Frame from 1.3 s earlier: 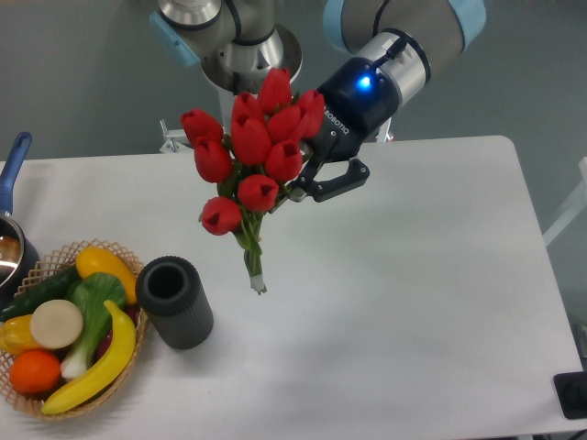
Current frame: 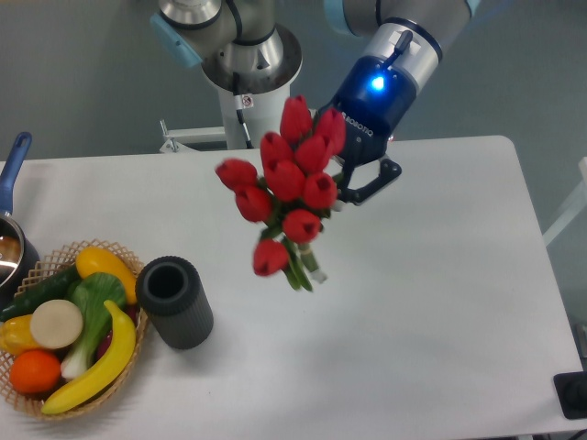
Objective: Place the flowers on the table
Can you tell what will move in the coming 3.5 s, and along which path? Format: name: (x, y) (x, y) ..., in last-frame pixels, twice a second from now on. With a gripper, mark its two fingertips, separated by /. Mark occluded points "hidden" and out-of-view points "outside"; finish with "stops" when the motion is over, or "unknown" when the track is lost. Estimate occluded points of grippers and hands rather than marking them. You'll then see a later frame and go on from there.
bouquet of red tulips: (290, 196) (340, 212) (375, 228) (378, 243) (372, 258) (366, 269) (359, 272) (351, 275)
gripper: (313, 223)/(280, 202) (368, 216)/(334, 207) (402, 212)/(374, 211) (403, 238)/(379, 236) (392, 251)/(370, 248) (384, 260)/(362, 256) (402, 260)/(359, 253) (443, 233)/(391, 218)

